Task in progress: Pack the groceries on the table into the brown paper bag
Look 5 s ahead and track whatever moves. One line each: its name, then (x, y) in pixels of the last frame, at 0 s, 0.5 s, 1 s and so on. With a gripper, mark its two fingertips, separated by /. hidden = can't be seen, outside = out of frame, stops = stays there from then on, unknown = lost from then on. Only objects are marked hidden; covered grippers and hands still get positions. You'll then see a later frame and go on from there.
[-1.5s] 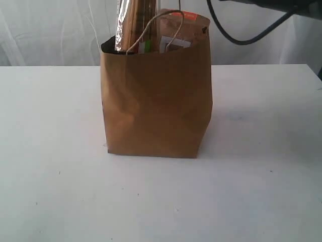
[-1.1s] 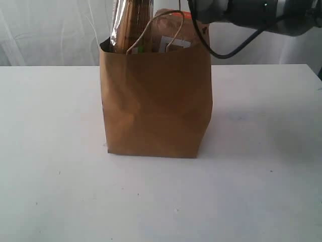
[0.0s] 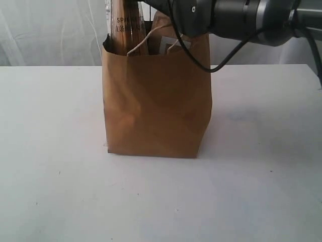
robot's right gripper: outside outside (128, 9)/(148, 4) outside outside outside outside outside stops

